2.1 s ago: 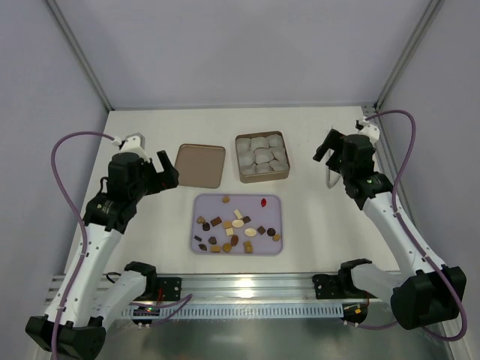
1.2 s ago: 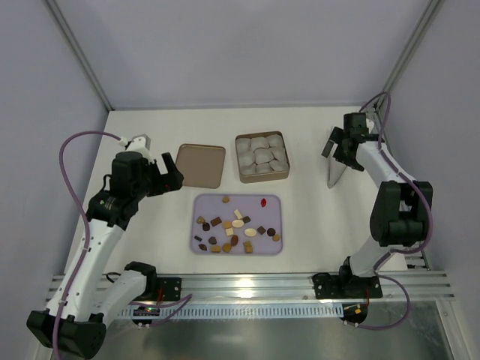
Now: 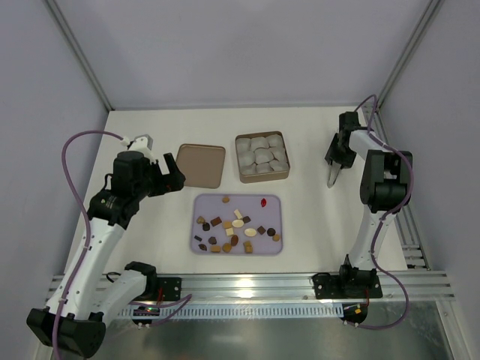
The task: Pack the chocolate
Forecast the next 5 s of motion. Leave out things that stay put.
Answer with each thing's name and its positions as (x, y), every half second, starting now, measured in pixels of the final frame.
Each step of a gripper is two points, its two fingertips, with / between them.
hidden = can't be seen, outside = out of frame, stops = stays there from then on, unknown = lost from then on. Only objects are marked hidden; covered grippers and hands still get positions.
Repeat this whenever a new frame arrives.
metal tongs: (336, 160) (328, 155) (320, 146) (302, 165) (281, 189) (263, 210) (260, 214) (259, 217) (256, 214) (256, 192) (261, 162)
white rectangular chocolate: (238, 214) (238, 214) (238, 214) (238, 214) (238, 214) (238, 214) (238, 214) (238, 213) (237, 207) (238, 184) (246, 154)
robot's left gripper: (157, 182)/(184, 177) (157, 182)/(184, 177) (157, 182)/(184, 177) (157, 182)/(184, 177) (157, 183)/(183, 178) (155, 184)/(182, 178) (155, 184)/(182, 178) (155, 184)/(182, 179) (160, 184)/(186, 180) (173, 189)/(198, 184) (179, 189)/(203, 184)
robot's right gripper: (330, 164)/(342, 169) (316, 155)/(328, 158) (315, 151)/(327, 153) (307, 151)/(319, 153) (286, 182)/(298, 180) (262, 218)/(273, 213) (258, 221)/(267, 217) (257, 224)/(265, 220) (256, 220)/(262, 217) (254, 203)/(260, 201) (263, 157)/(269, 156)

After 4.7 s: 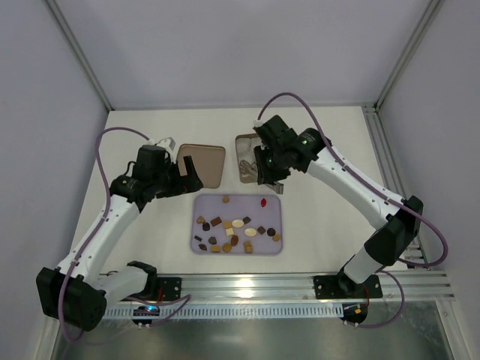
metal tongs: (261, 176) (262, 154) (260, 147) (259, 147) (258, 146) (258, 146) (258, 146) (260, 143) (269, 149) (274, 188) (277, 209)
white rectangular chocolate: (244, 166) (247, 147) (246, 142) (245, 142) stops
robot's right gripper: (260, 183)/(266, 181) (261, 150)/(266, 150) (257, 153)/(262, 153) (256, 152)/(261, 151) (255, 149)/(260, 149) (254, 149)/(260, 149) (253, 151)/(261, 151) (253, 150)/(262, 150) (268, 154)/(278, 154) (271, 207)/(281, 205) (276, 215)/(286, 213)

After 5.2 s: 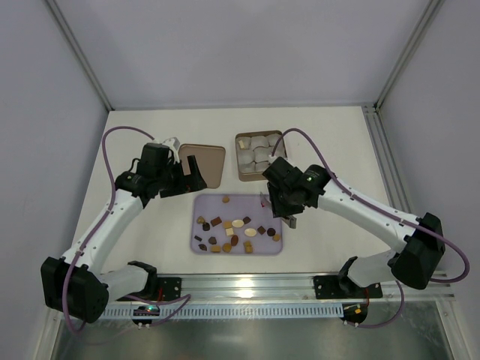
metal tongs: (277, 209) (276, 212) (275, 214) (274, 213) (272, 211) (267, 201) (268, 172) (267, 157) (265, 150) (263, 164) (261, 191)
red chocolate: (263, 202) (263, 202) (263, 202) (262, 202) (261, 200) (254, 190) (254, 163) (255, 152) (255, 148) stops
robot's right gripper: (276, 215)/(286, 213) (273, 216)/(283, 215) (272, 218)/(281, 216) (271, 218)/(278, 216) (270, 215)/(277, 214) (266, 207)/(273, 206) (263, 176)/(271, 175) (263, 151)/(270, 151) (262, 151)/(270, 151) (263, 151)/(272, 150) (259, 190)/(268, 188)

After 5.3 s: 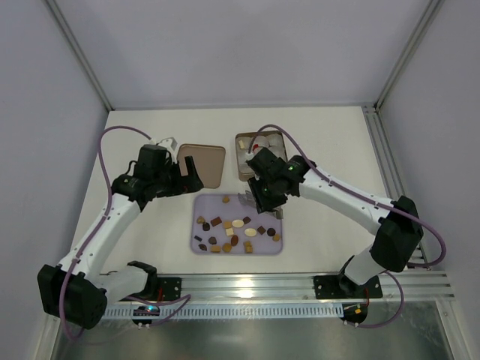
metal tongs: (260, 205) (265, 214) (264, 217) (266, 222) (267, 225) (268, 223) (269, 213) (269, 215) (270, 217) stops
dark square chocolate: (247, 220) (247, 220) (247, 220) (247, 220) (248, 220) (251, 218) (252, 209) (253, 211) (253, 214) stops
robot's right gripper: (260, 211)/(268, 207) (265, 221)/(274, 217) (264, 225)/(273, 221) (265, 229)/(274, 225) (267, 232)/(275, 228) (268, 229)/(276, 225) (269, 219)/(277, 215) (269, 220)/(277, 217) (270, 223)/(278, 219) stops

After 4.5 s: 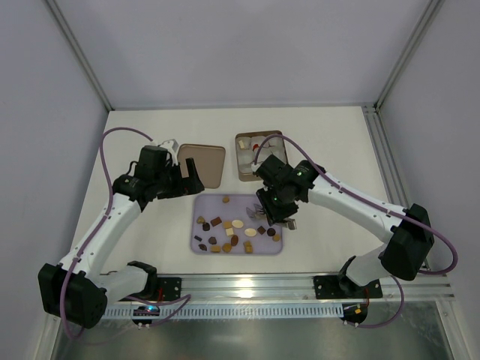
metal tongs: (271, 218) (272, 220) (272, 220) (272, 219) (272, 218) (274, 191) (279, 161) (284, 144) (284, 143) (279, 151) (265, 183)
dark square chocolate: (253, 214) (254, 215) (254, 215) (254, 214) (254, 212) (256, 182) (265, 152) (274, 139) (273, 142) hidden hidden
robot's right gripper: (271, 224)/(279, 220) (271, 225)/(280, 221) (272, 226)/(280, 222) (273, 225)/(280, 222) (273, 222)/(279, 220) (274, 207)/(280, 205) (276, 161)/(282, 160) (281, 147)/(287, 147) (281, 147)/(289, 147) (280, 150)/(288, 150) (255, 191)/(263, 188)

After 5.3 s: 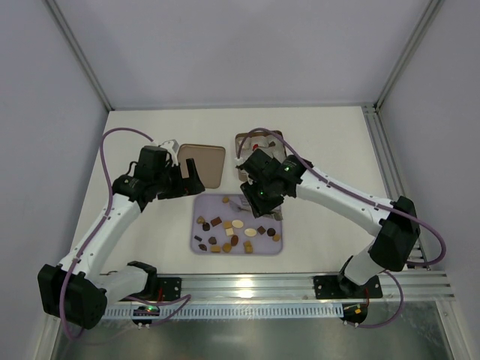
metal tongs: (256, 209) (259, 222) (258, 223) (258, 223) (260, 222) (262, 214) (266, 163) (261, 156) (260, 158) (262, 156) (264, 151)
white oval chocolate: (238, 223) (238, 223) (238, 223) (239, 222) (241, 219) (242, 210) (248, 153) (246, 152) (247, 156) stops
robot's right gripper: (256, 215)/(265, 210) (259, 228)/(269, 221) (258, 230)/(268, 223) (259, 231)/(266, 225) (262, 229)/(268, 224) (262, 218)/(269, 214) (267, 167)/(274, 165) (259, 163)/(266, 161) (258, 165)/(266, 162) (258, 164)/(267, 161) (270, 164)/(281, 160)

